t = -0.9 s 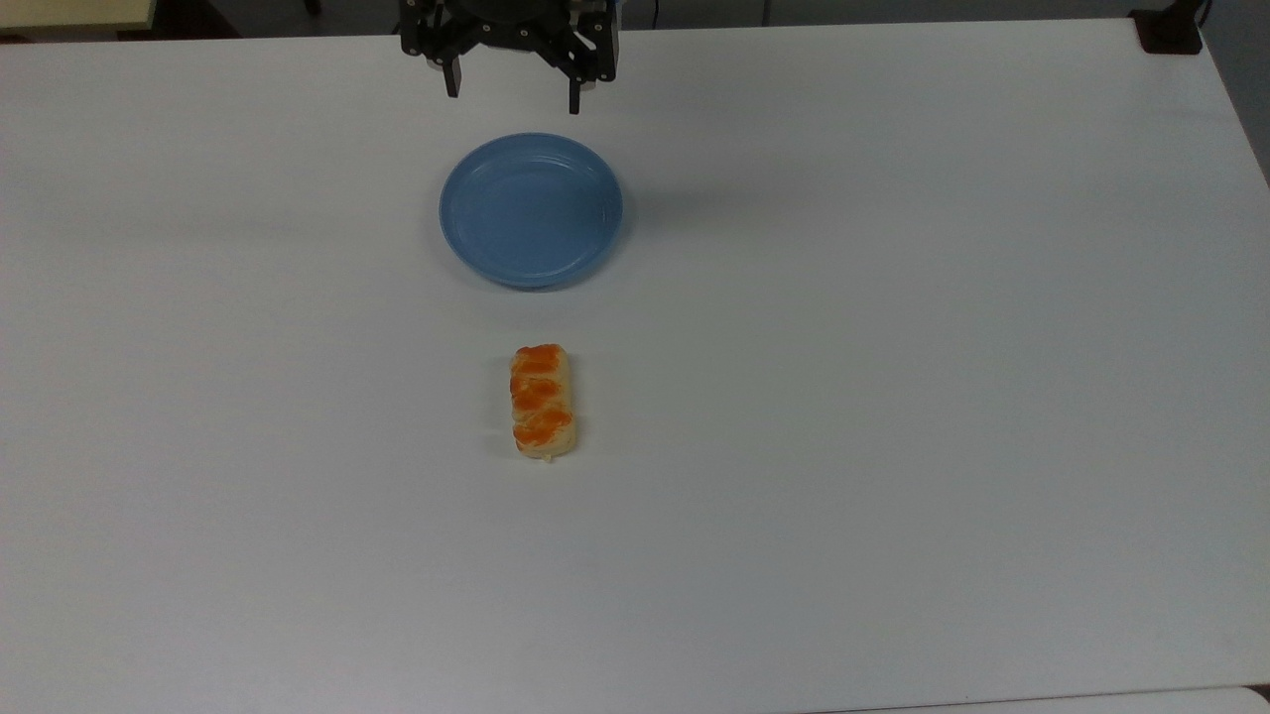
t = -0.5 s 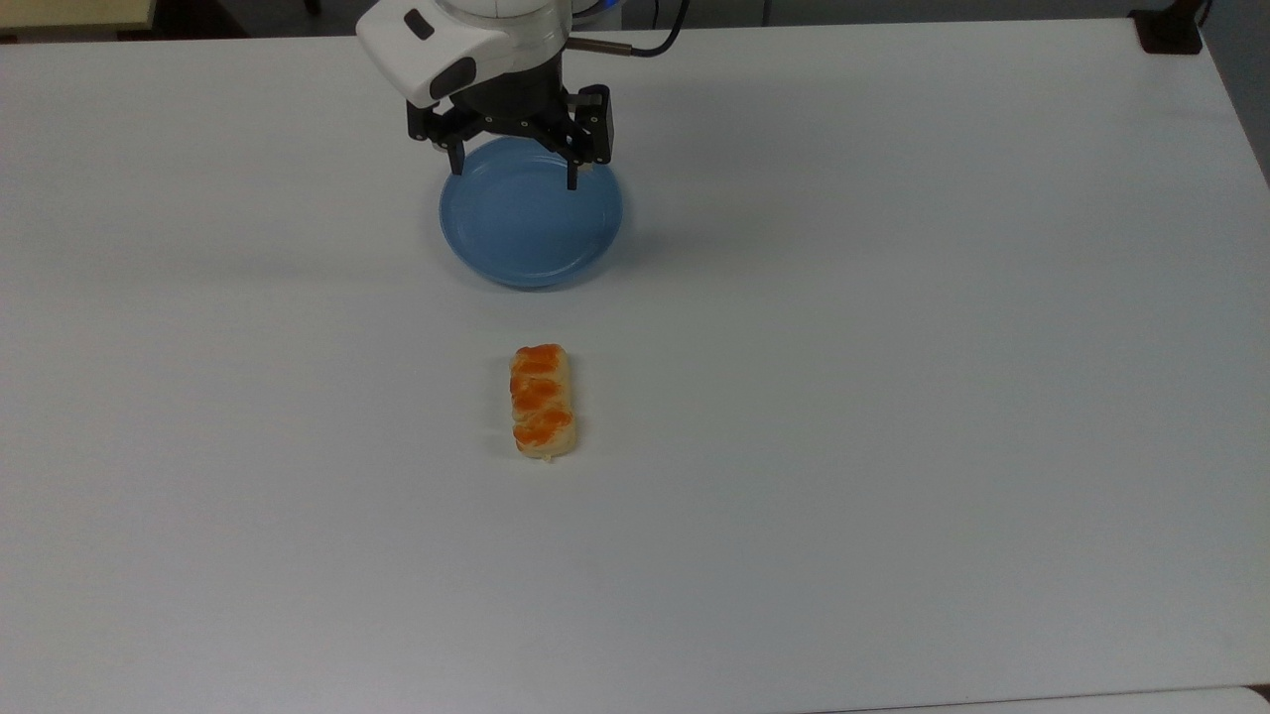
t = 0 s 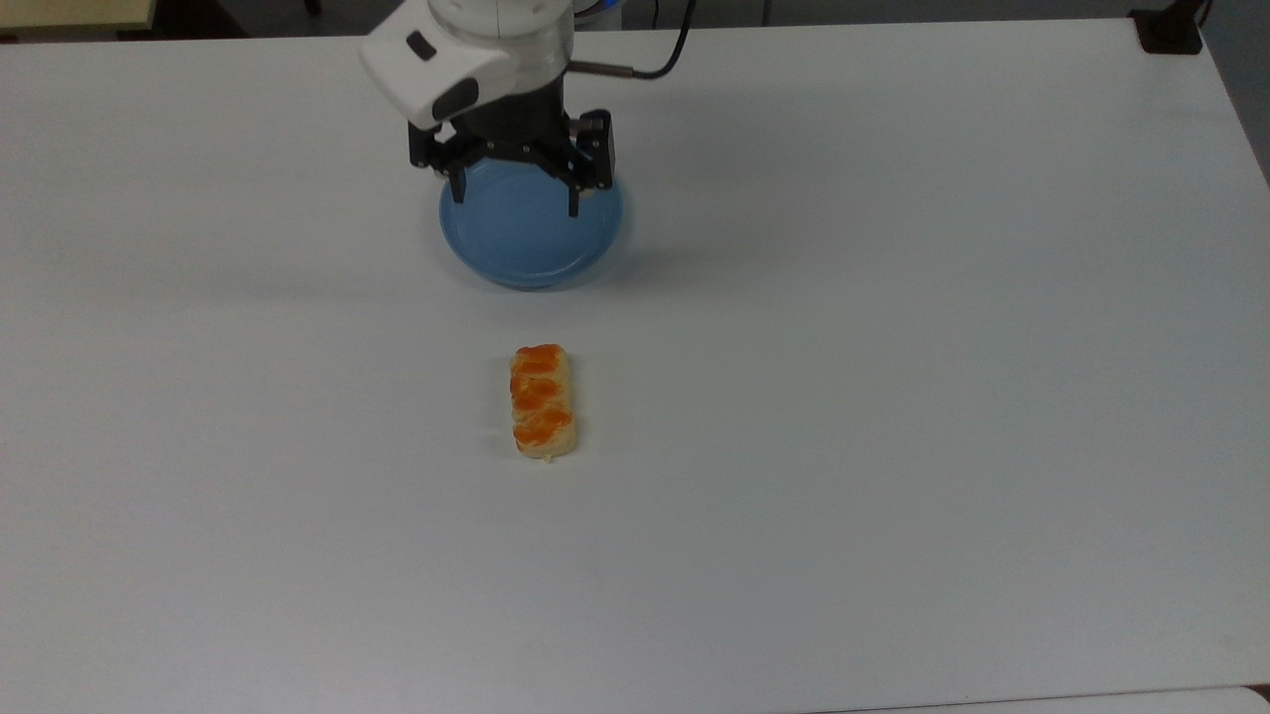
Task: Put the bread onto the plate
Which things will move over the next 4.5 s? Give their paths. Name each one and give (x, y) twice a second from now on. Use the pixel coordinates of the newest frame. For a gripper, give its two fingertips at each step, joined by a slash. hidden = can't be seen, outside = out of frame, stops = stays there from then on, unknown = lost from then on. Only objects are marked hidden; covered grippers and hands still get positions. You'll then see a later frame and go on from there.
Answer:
golden bread roll: (542, 403) (542, 403) (542, 403) (556, 406) (557, 345) (539, 240) (517, 213) (506, 214) stops
gripper: (465, 193)/(568, 205) (483, 329)/(577, 330) (496, 391)/(584, 390) (535, 418)/(585, 419) (536, 372)/(581, 373) (522, 241)/(567, 243) (490, 219)/(558, 224) (477, 214)/(560, 221) (475, 147)/(574, 157) (462, 83)/(569, 97)

